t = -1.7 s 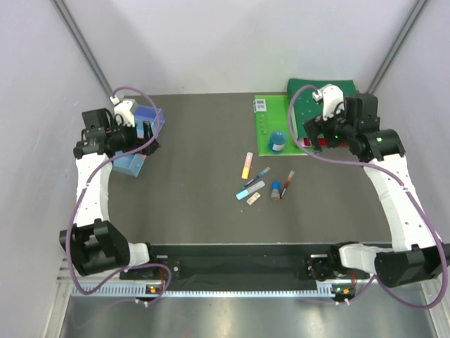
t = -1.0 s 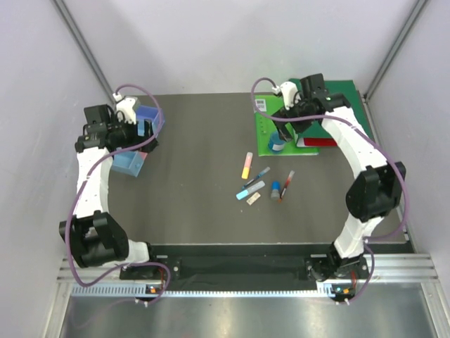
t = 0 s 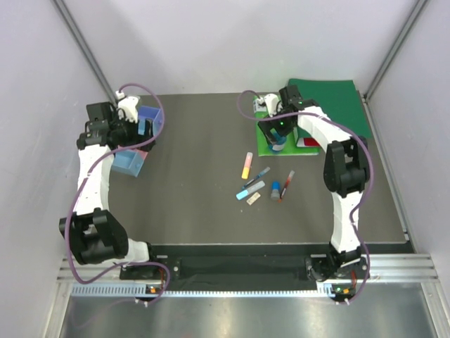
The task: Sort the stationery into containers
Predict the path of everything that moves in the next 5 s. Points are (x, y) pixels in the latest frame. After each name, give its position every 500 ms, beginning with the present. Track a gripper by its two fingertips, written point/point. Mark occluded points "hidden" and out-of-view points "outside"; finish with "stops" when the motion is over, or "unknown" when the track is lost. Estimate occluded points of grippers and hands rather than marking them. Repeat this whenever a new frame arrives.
blue, pink and purple compartment organizer: (138, 140) (138, 140) (138, 140) (138, 140) (138, 140) (138, 140) (140, 139) (143, 137) (144, 136) (146, 136) (155, 135)
robot's left gripper: (133, 137)/(155, 142) (131, 136)/(153, 141) (123, 140)/(146, 141) (119, 138)/(142, 136) (127, 134)/(146, 130) (130, 138)/(147, 133) (137, 135)/(154, 133) (148, 130)/(163, 131) (148, 135)/(162, 137) (148, 140)/(157, 142) (155, 143)/(158, 145)
robot's right gripper: (268, 143)/(283, 131) (269, 144)/(284, 132) (270, 144)/(285, 132) (271, 133)/(286, 120) (273, 128)/(288, 113) (275, 124)/(291, 108) (275, 122)/(291, 106) stops

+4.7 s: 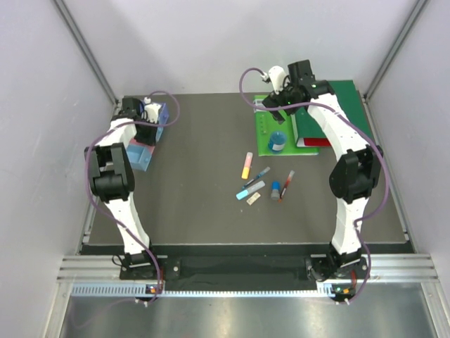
blue, pink and purple compartment organizer: (147, 136) (163, 135) (183, 134) (196, 139) (205, 145) stops
robot's left gripper: (153, 144)/(156, 145) (162, 143)/(165, 145) (179, 149)/(180, 152) (193, 160)/(193, 163) (199, 159)/(198, 167) (196, 132)/(200, 147) (175, 123)/(189, 137) (176, 123)/(190, 137) (176, 123)/(190, 137) (177, 123)/(191, 137) (182, 122)/(195, 134)
robot's right gripper: (275, 119)/(291, 102) (277, 122)/(294, 105) (278, 122)/(296, 105) (279, 119)/(297, 103) (279, 127)/(297, 111) (274, 139)/(287, 123) (271, 147)/(283, 131) (272, 145)/(284, 130) (272, 147)/(284, 134) stops

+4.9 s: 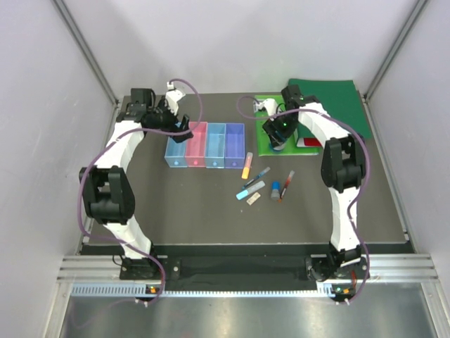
blue jar with white label: (277, 142) (265, 109) (244, 102) (238, 101) (237, 100) stops
robot's left gripper: (179, 122)/(193, 135) (205, 112)/(212, 117) (229, 106)/(229, 113) (232, 105)/(230, 112) (231, 102)/(229, 110) (233, 102)/(231, 109) (233, 101)/(231, 107) (235, 101)/(234, 108) (235, 101)/(234, 108) (234, 98)/(233, 104) (234, 97)/(233, 102)
robot's right gripper: (273, 146)/(281, 137) (263, 112)/(272, 103) (244, 103)/(247, 98) (239, 104)/(241, 99) (238, 101)/(240, 96) (237, 102)/(239, 98) (237, 102)/(239, 97) (236, 99)/(237, 96) (235, 101)/(235, 99) (238, 98)/(238, 97) (238, 97)/(239, 96)

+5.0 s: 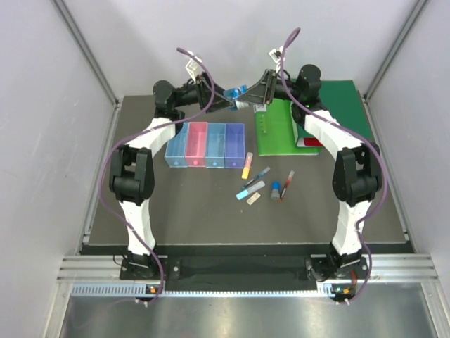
blue jar with white label: (236, 98) (226, 98) (203, 116) (183, 118) (175, 128) (179, 139) (180, 133) stops
light green folder: (285, 125) (285, 125) (285, 125) (285, 125) (285, 125) (285, 125) (285, 125) (288, 125) (292, 125) (295, 125) (298, 125)
robot's left gripper: (234, 97)/(233, 102) (223, 97)/(224, 103) (192, 107)/(199, 117) (174, 112)/(181, 125) (169, 122)/(172, 135) (176, 129)/(178, 143) (180, 127)/(182, 141) (182, 118)/(187, 138) (178, 101)/(188, 122) (175, 100)/(192, 118) (173, 99)/(191, 117)
robot's right gripper: (238, 97)/(239, 96) (244, 96)/(247, 94) (256, 101)/(268, 91) (269, 111)/(284, 96) (272, 112)/(288, 96) (272, 114)/(288, 98) (272, 116)/(287, 99) (272, 117)/(287, 101) (269, 111)/(284, 96) (264, 113)/(266, 112) (252, 125)/(252, 125)

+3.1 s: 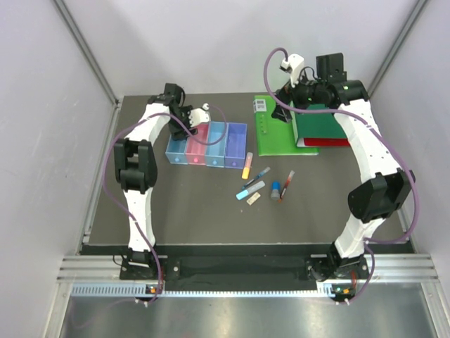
light green folder: (285, 125) (289, 125) (292, 125) (296, 125) (299, 125) (302, 125) (306, 125) (309, 124) (312, 124) (316, 124) (319, 124)
dark green binder: (328, 111) (330, 111) (332, 112) (334, 112) (336, 112) (339, 112) (341, 112) (343, 112) (345, 112) (348, 112) (350, 113)
red folder: (330, 118) (332, 118) (335, 118) (337, 118) (339, 118) (341, 119) (343, 119) (345, 119) (347, 119) (349, 119) (351, 119)
robot's left gripper: (180, 126)/(183, 140) (183, 116)/(188, 136) (176, 97)/(189, 117) (175, 103)/(192, 121) (173, 98)/(190, 116) (172, 96)/(190, 114) (172, 96)/(190, 114) stops
robot's right gripper: (272, 116)/(287, 99) (272, 117)/(287, 101) (267, 105)/(278, 96) (262, 115)/(263, 115) (252, 126)/(252, 126) (255, 135)/(255, 135) (256, 138)/(256, 138) (257, 135)/(257, 135) (268, 132)/(268, 132) (282, 129)/(282, 129) (292, 128)/(292, 128)

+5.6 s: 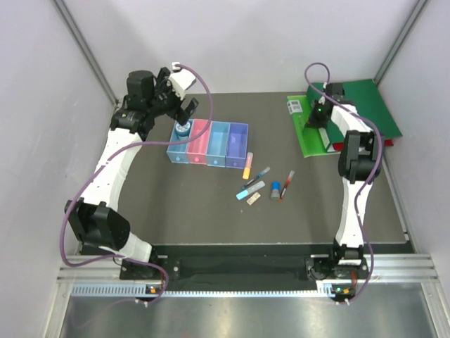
light green folder: (323, 124) (325, 124) (328, 123) (330, 123) (333, 123) (335, 122) (338, 122) stops
robot's left gripper: (177, 89)/(196, 109) (179, 91)/(197, 110) (181, 93)/(199, 112) (182, 91)/(200, 111) (182, 90)/(200, 110) (182, 91)/(200, 111) (181, 91)/(199, 111) (181, 91)/(199, 111) (180, 94)/(199, 114) (178, 107)/(195, 126) (173, 107)/(192, 127)
robot's right gripper: (307, 127)/(307, 127) (293, 107)/(293, 107) (297, 118)/(297, 118) (299, 124)/(299, 124) (289, 128)/(289, 128) (295, 128)/(295, 128) (304, 124)/(304, 124) (311, 124)/(311, 124) (290, 108)/(293, 105) (265, 118)/(283, 105) (267, 125)/(271, 122)

